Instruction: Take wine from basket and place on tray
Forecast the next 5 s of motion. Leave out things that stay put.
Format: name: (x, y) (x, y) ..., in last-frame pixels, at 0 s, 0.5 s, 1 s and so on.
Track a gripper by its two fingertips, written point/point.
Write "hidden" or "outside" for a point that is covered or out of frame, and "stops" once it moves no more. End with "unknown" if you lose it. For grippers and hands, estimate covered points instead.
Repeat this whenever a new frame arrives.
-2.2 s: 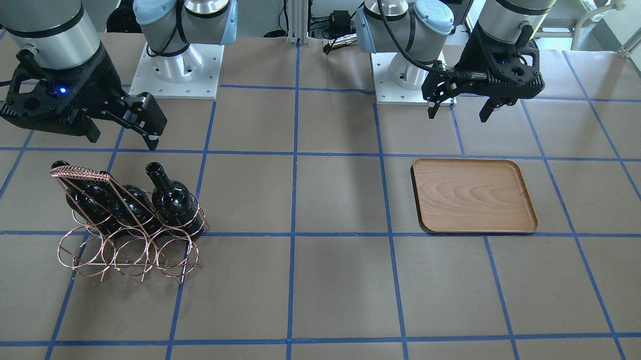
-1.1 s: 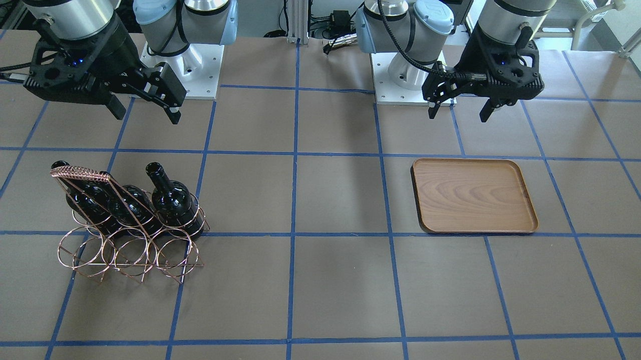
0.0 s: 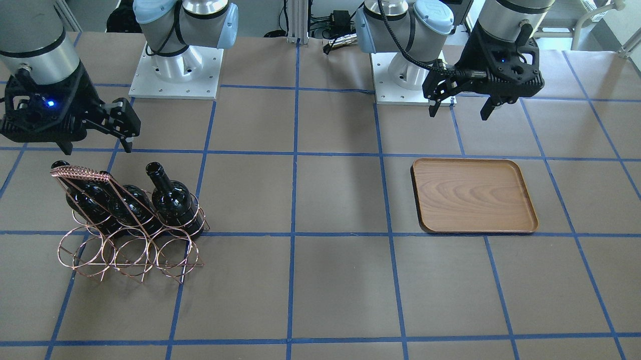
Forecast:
robot's right gripper: (126, 148)/(70, 149) (131, 166)/(78, 171) (127, 174)/(73, 179) (125, 179)/(74, 180) (127, 179)/(77, 179) (126, 180)/(82, 180) (126, 181)/(92, 181) (122, 182)/(97, 182) (121, 182)/(98, 183) stops

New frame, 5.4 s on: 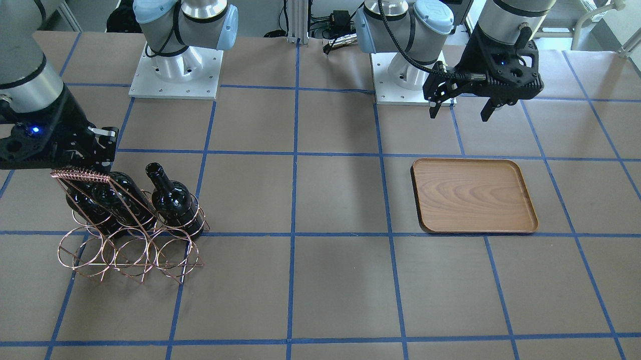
dark wine bottle: (124, 194) (130, 152) (139, 113) (204, 136) (268, 159) (332, 181) stops
robot's left gripper: (481, 118)/(433, 116) (483, 119)/(435, 116) (488, 125)/(440, 124) (513, 132)/(466, 134) (523, 131)/(479, 135) (522, 132)/(479, 136) (520, 133)/(477, 137) (517, 131)/(472, 134) (464, 127)/(417, 127) (397, 128)/(351, 123) (369, 146)/(326, 139)
robot's right gripper: (104, 169)/(84, 169) (71, 105)/(48, 104) (132, 65)/(111, 62) (256, 96)/(239, 92) (328, 140)/(313, 137) (335, 153)/(321, 150) (337, 155)/(320, 151) (332, 132)/(287, 128) (221, 86)/(165, 84) (156, 85)/(96, 83) (150, 85)/(91, 83)

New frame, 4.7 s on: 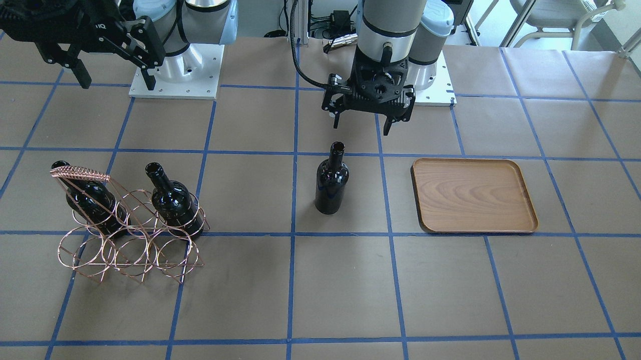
dark wine bottle: (332, 181) (332, 181) (331, 181) (330, 181) (329, 181) (349, 182) (386, 183) (442, 180) (487, 176) stops
robot's left gripper: (383, 133)/(338, 128) (360, 152)/(320, 145) (353, 159)/(318, 153) (349, 161)/(321, 155) (341, 159)/(327, 156) (354, 155)/(339, 153) (427, 153)/(410, 150) (492, 151)/(476, 149) (518, 150)/(504, 148) (521, 150)/(507, 148) (538, 145)/(506, 141)
robot's right gripper: (150, 87)/(90, 84) (152, 85)/(93, 83) (158, 86)/(100, 86) (160, 87)/(102, 87) stops

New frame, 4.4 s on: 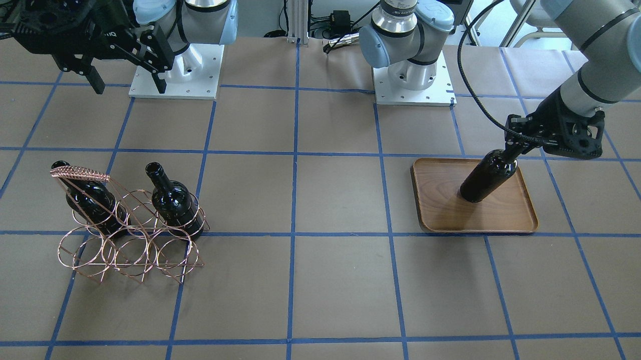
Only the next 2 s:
robot's left gripper: (521, 150)/(507, 148) (535, 146)/(506, 143) (547, 139)/(505, 138) (503, 136)/(456, 136) (450, 127)/(402, 124)

